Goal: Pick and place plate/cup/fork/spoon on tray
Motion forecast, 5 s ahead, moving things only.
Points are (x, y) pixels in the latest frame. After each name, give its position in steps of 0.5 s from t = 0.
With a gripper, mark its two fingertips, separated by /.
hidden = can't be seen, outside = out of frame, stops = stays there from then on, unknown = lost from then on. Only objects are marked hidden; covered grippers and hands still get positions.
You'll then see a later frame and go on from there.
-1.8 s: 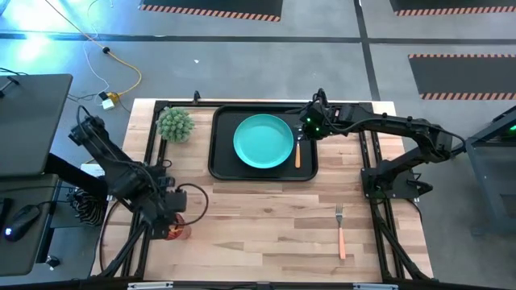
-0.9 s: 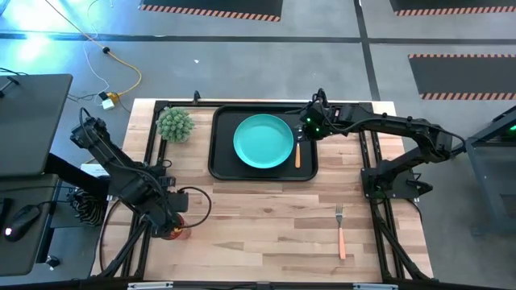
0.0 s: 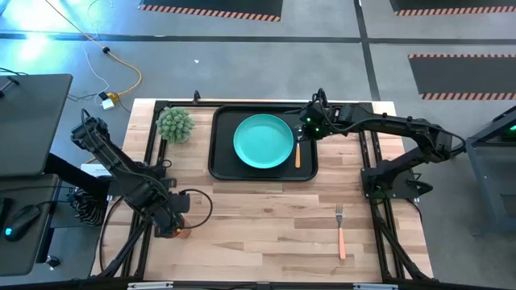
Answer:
red translucent cup: (177, 228) (179, 226) (197, 201) (209, 167) (220, 132) (226, 113) (225, 113) stops
robot's left gripper: (175, 208)/(175, 212) (175, 210)/(175, 211) (189, 187)/(189, 187) (199, 152)/(199, 152) (213, 119)/(213, 120) (215, 93)/(215, 93) (215, 100)/(215, 101) (216, 106)/(216, 106) stops

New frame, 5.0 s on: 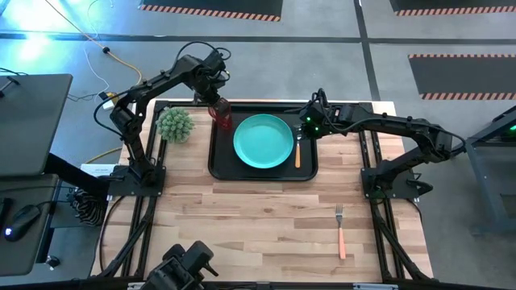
robot's left gripper: (213, 105)/(214, 105) (213, 103)/(215, 105) (213, 103)/(216, 106) (215, 98)/(218, 101) (214, 87)/(218, 90) (222, 96)/(225, 100) (226, 111)/(228, 115) (228, 121)/(229, 125) (230, 129)/(232, 134) stops
robot's right gripper: (303, 132)/(307, 132) (303, 132)/(307, 132) (303, 132)/(307, 131) (303, 132)/(307, 131) (302, 134)/(306, 133) (310, 156)/(314, 155) (312, 185)/(316, 184) (325, 214)/(330, 213) (338, 233)/(343, 233) stops

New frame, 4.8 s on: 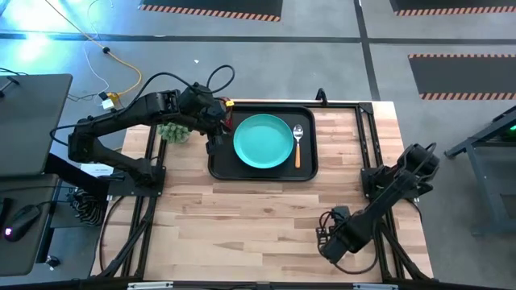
fork with peach handle: hidden hidden hidden hidden hidden hidden (314, 128) (315, 108) (308, 130) (306, 143) (306, 145)
robot's left gripper: (231, 130)/(232, 135) (231, 130)/(232, 135) (231, 129)/(232, 134) (231, 129)/(232, 134) (231, 129)/(232, 134) (230, 124)/(232, 129) (223, 109)/(226, 113) (217, 99)/(220, 102) (210, 90)/(214, 94) (206, 86)/(210, 90) (206, 86)/(210, 90)
robot's right gripper: (339, 235)/(344, 235) (340, 236)/(345, 236) (338, 237)/(341, 237) (332, 231)/(333, 231) (320, 192)/(320, 192) (319, 159)/(319, 159) (313, 129)/(313, 129) (314, 111)/(314, 111) (307, 131)/(308, 131) (305, 146)/(305, 146) (305, 149)/(305, 149)

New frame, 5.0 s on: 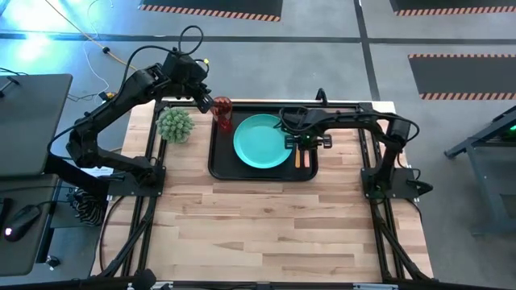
robot's left gripper: (206, 86)/(210, 90) (206, 86)/(210, 90) (206, 86)/(209, 90) (206, 86)/(209, 90) (206, 86)/(209, 90) (206, 86)/(210, 90) (223, 108)/(225, 111) (230, 134)/(231, 139) (210, 159)/(209, 164) (204, 172)/(202, 177) (203, 175)/(202, 180)
robot's right gripper: (305, 149)/(305, 149) (306, 149)/(306, 149) (305, 149)/(305, 149) (303, 149)/(306, 149) (303, 149)/(306, 149) (302, 143)/(305, 143) (284, 119)/(286, 118) (283, 113)/(285, 111) (273, 123)/(275, 122) (268, 145)/(270, 143) (268, 143)/(269, 142)

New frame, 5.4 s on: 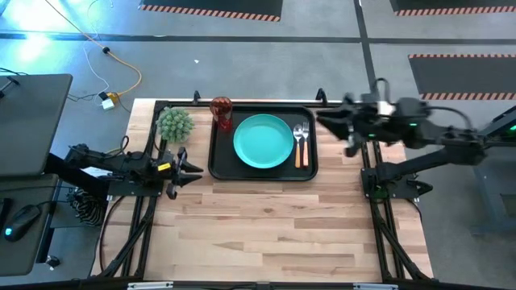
robot's right gripper: (315, 118)/(315, 114) (337, 122)/(338, 119) (326, 148)/(326, 146) (331, 156)/(331, 153) (325, 164)/(325, 161) stops

